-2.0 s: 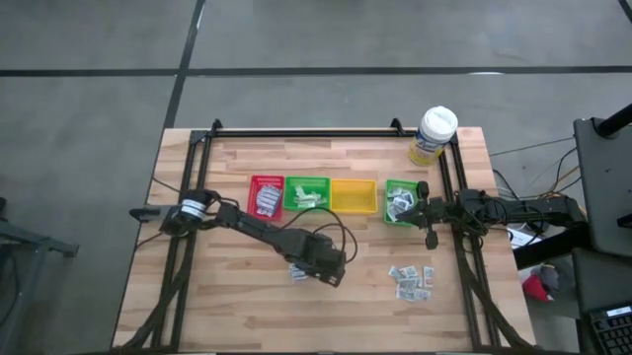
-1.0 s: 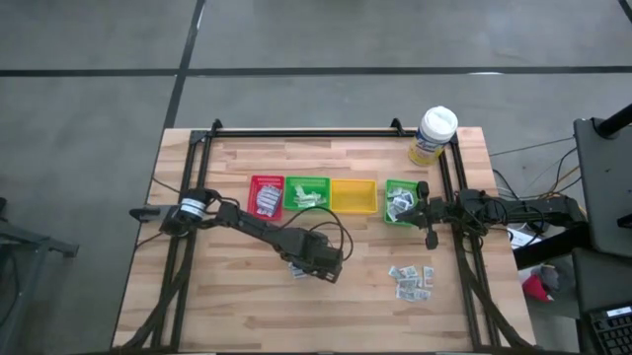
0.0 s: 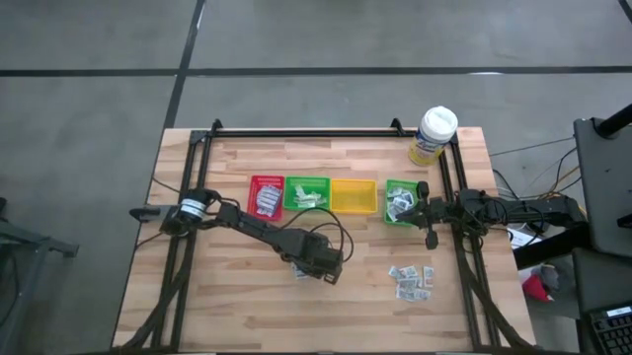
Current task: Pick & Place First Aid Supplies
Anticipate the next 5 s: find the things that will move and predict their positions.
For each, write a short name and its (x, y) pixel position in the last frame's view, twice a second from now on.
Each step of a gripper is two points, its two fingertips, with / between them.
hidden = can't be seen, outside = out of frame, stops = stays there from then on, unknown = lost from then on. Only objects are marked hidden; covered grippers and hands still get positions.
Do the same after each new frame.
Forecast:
blue and white packet: (305, 267) (307, 264) (308, 262) (303, 261) (286, 257) (276, 255) hidden hidden hidden hidden hidden
robot's left gripper: (319, 269)/(321, 270) (323, 270)/(323, 270) (325, 270)/(325, 270) (319, 267)/(319, 267) (299, 261)/(299, 261) (285, 256)/(285, 256) (289, 237)/(289, 237) (291, 193)/(291, 193) (271, 178)/(271, 178) (266, 189)/(266, 189) (276, 192)/(276, 192)

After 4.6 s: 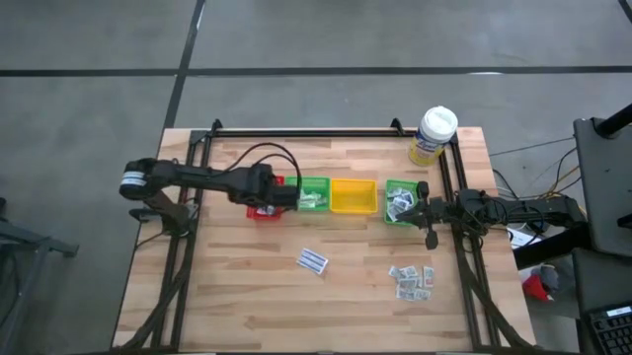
robot's left gripper: (268, 190)/(268, 190) (277, 192)/(277, 192) (279, 192)/(279, 192) (280, 196)/(280, 196) (280, 198)/(280, 198) (280, 198)/(280, 198) (276, 197)/(283, 199) (272, 199)/(279, 203) (279, 227)/(286, 230) (305, 245)/(312, 248) (321, 255)/(327, 260)

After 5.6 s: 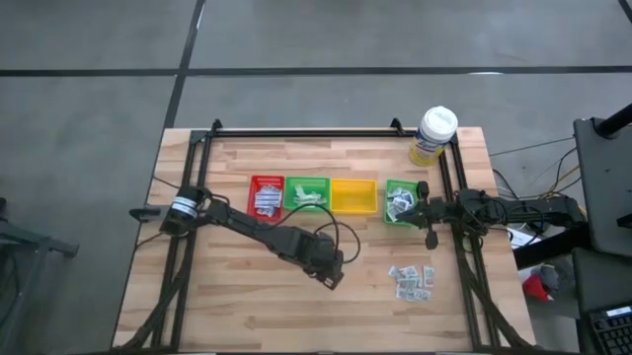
blue and white packet: hidden hidden hidden hidden hidden hidden (310, 260) (310, 260) hidden (295, 252) (295, 252)
robot's left gripper: (322, 266)/(329, 271) (322, 268)/(328, 273) (322, 263)/(329, 270) (321, 264)/(333, 273) (320, 263)/(332, 272) (317, 259)/(330, 268) (316, 258)/(328, 266) (315, 258)/(328, 266) (297, 254)/(310, 262) (298, 247)/(311, 255) (301, 251)/(314, 259)

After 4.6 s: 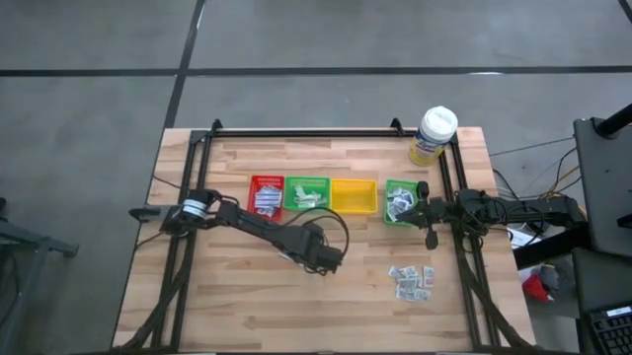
blue and white packet: (295, 252) (295, 252) (295, 252) (295, 252) hidden hidden hidden (342, 242) (324, 211) (300, 192) (289, 189)
robot's left gripper: (300, 248)/(313, 256) (300, 251)/(313, 260) (300, 251)/(312, 260) (298, 251)/(310, 259) (301, 253)/(306, 257) (303, 254)/(303, 254) (311, 269)/(311, 269) (343, 257)/(343, 257) (328, 221)/(328, 221) (300, 202)/(300, 202) (293, 199)/(293, 199)

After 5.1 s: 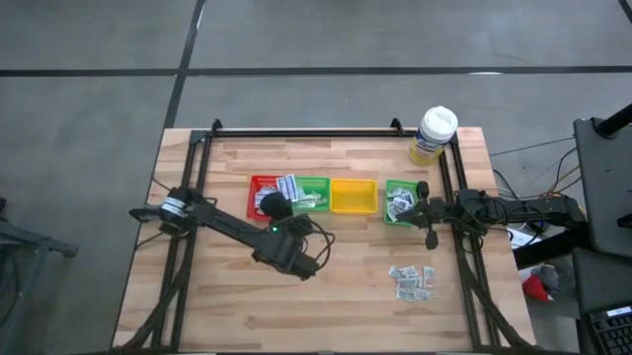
blue and white packet: (287, 188) (263, 182) (248, 178) hidden hidden hidden hidden hidden (264, 202) stops
robot's left gripper: (290, 199)/(290, 199) (264, 188)/(264, 188) (255, 185)/(255, 185) (265, 189)/(265, 189) (270, 191)/(270, 191) (273, 196)/(273, 196) (277, 195)/(277, 195) (272, 193)/(281, 196) (253, 180)/(265, 183) (223, 191)/(235, 193) (225, 200)/(236, 203)

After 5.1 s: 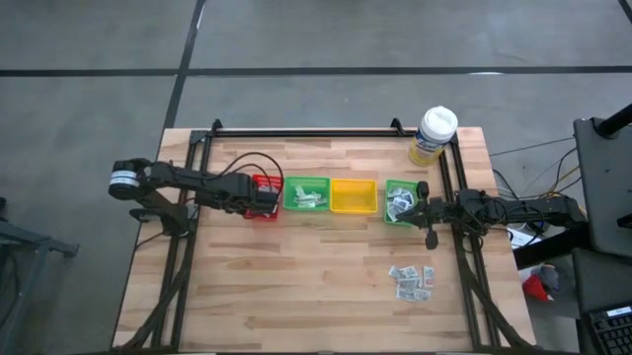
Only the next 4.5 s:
robot's left gripper: (226, 201)/(237, 204) (232, 203)/(244, 205) (236, 207)/(247, 209) (215, 207)/(227, 210) (232, 211)/(243, 217) (247, 212)/(256, 221) (246, 204)/(254, 213) (251, 209)/(257, 220) (257, 205)/(260, 216) (249, 191)/(253, 203)

